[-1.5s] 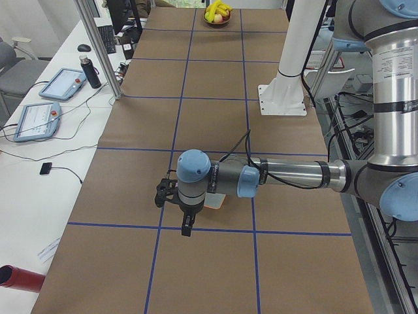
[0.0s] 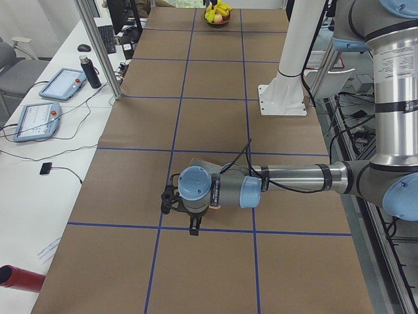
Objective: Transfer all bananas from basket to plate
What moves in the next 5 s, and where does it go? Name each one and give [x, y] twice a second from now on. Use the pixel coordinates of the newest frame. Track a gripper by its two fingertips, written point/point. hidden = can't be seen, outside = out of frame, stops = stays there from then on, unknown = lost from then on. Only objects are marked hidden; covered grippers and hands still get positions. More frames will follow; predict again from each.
long yellow banana: [212, 12] [211, 12] [210, 12] [207, 12] [199, 11] [191, 10] [187, 19] [187, 36] [187, 53] [189, 61] [191, 67]
robot's left gripper: [196, 228]/[199, 204] [197, 228]/[200, 204] [197, 228]/[200, 204] [197, 228]/[200, 204] [196, 227]/[200, 203] [177, 212]/[184, 189] [158, 194]/[169, 172] [151, 180]/[165, 160] [152, 154]/[165, 137] [169, 122]/[178, 104] [185, 101]/[193, 83]
robot's right gripper: [210, 16]/[203, 12] [213, 16]/[205, 13] [215, 17]/[209, 15] [211, 16]/[207, 14] [204, 11]/[200, 9] [192, 14]/[189, 12] [185, 22]/[184, 20] [181, 39]/[182, 38] [184, 60]/[186, 59] [185, 68]/[188, 68] [186, 75]/[189, 74]

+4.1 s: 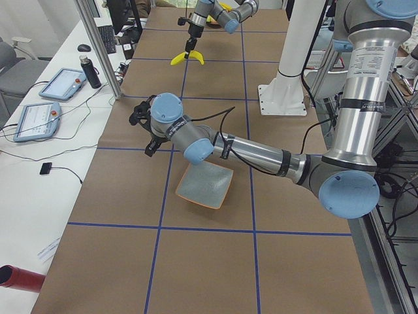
long yellow banana: [187, 56] [190, 62] [192, 68] [194, 73] [195, 75] [196, 77] [198, 78] [200, 79] [202, 80] stops
robot's left gripper: [154, 148]/[167, 130] [173, 117]/[182, 99] [187, 99]/[194, 81] [194, 91]/[201, 73] [198, 89]/[206, 72] [205, 88]/[214, 71] [209, 86]/[218, 70] [211, 86]/[219, 71] [213, 84]/[220, 72] [214, 83]/[221, 72] [216, 81]/[220, 74]
robot's right gripper: [185, 62]/[187, 61] [185, 70]/[188, 69] [186, 75]/[190, 75] [189, 77]/[193, 77] [191, 77]/[195, 77] [194, 78]/[197, 78] [196, 79]/[199, 79] [198, 79]/[201, 79] [200, 80]/[203, 80] stops

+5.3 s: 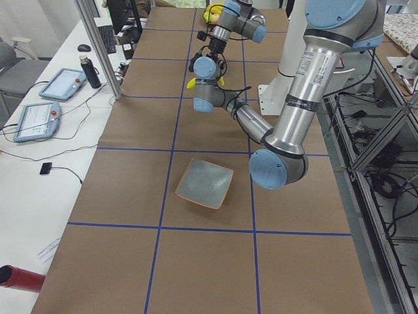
long yellow banana: [205, 80] [204, 97] [203, 113] [203, 132] [205, 159] [199, 183] [203, 179] [206, 175] stops
robot's left gripper: [216, 81]/[220, 74] [215, 88]/[219, 81] [214, 111]/[217, 104] [218, 142]/[222, 134] [218, 171]/[222, 164] [212, 184]/[216, 178] [202, 187]/[211, 172] [190, 178]/[200, 160] [186, 174]/[196, 156] [184, 171]/[195, 153] [184, 169]/[195, 151]
robot's right gripper: [202, 76]/[205, 77] [195, 65]/[198, 65] [188, 60]/[191, 57] [192, 50]/[192, 44] [194, 35]/[192, 29] [201, 22]/[197, 16] [205, 17]/[201, 11] [208, 10]/[205, 5] [214, 5]/[212, 0] [218, 4]/[219, 0] [214, 4]/[217, 1]

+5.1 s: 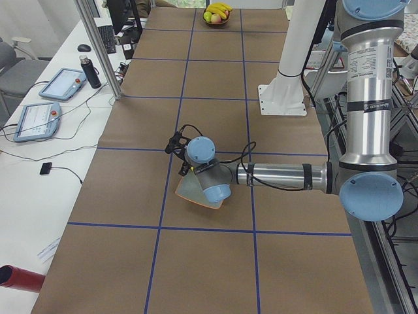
robot's left gripper: [184, 169]/[195, 151] [183, 168]/[194, 151] [183, 168]/[194, 151] [183, 168]/[194, 151] [183, 168]/[194, 151] [184, 168]/[194, 150] [184, 167]/[195, 150] [184, 167]/[195, 150] [183, 169]/[194, 151] [183, 168]/[193, 151] [171, 145]/[178, 127]
robot's right gripper: [214, 4]/[217, 1] [212, 9]/[215, 6] [217, 13]/[221, 9] [220, 15]/[223, 12] [220, 16]/[223, 13] [219, 17]/[222, 13] [219, 17]/[220, 16] [217, 16]/[219, 15] [215, 10]/[216, 8] [206, 3]/[206, 1] [190, 11]/[190, 10]

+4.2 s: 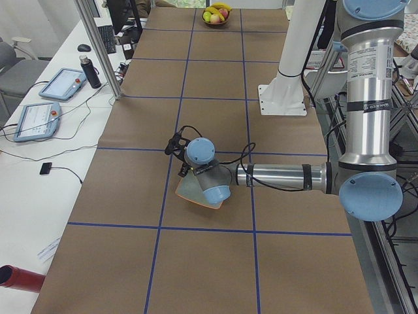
curved yellow banana: hidden hidden hidden [167, 29] [167, 42] [176, 50] [183, 57] [185, 60] [185, 60] [187, 74] [191, 92]
robot's left gripper: [183, 170]/[194, 152] [178, 161]/[188, 143] [164, 132]/[171, 113] [165, 103]/[166, 83] [175, 76]/[170, 58] [179, 72]/[173, 54] [184, 70]/[178, 53] [188, 69]/[182, 52] [189, 64]/[186, 54] [190, 62]/[188, 55] [189, 75]/[188, 69]
robot's right gripper: [212, 5]/[213, 3] [199, 6]/[198, 4] [183, 20]/[182, 19] [178, 35]/[176, 34] [182, 51]/[180, 50] [193, 60]/[190, 60] [199, 65]/[196, 66] [201, 67]/[198, 67] [201, 66]/[198, 67] [199, 62]/[195, 63] [191, 53]/[187, 54]

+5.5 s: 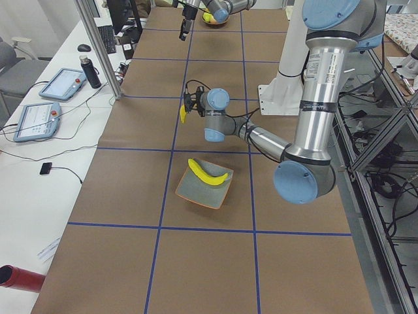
curved yellow banana: [194, 108] [195, 137] [196, 166] [198, 187] [201, 186] stops
robot's left gripper: [197, 106]/[196, 99] [202, 146]/[203, 140] [199, 180]/[202, 174] [197, 195]/[201, 188] [194, 188]/[203, 172] [188, 179]/[197, 162] [185, 176]/[195, 159] [184, 174]/[194, 157] stops
robot's right gripper: [181, 43]/[179, 42] [180, 34]/[177, 30] [187, 25]/[183, 20] [193, 19]/[188, 15] [195, 18]/[190, 14] [201, 13]/[197, 9] [208, 11]/[205, 7] [210, 11]/[211, 7] [208, 14]/[211, 10] [209, 17]/[212, 13] [210, 19]/[212, 15]

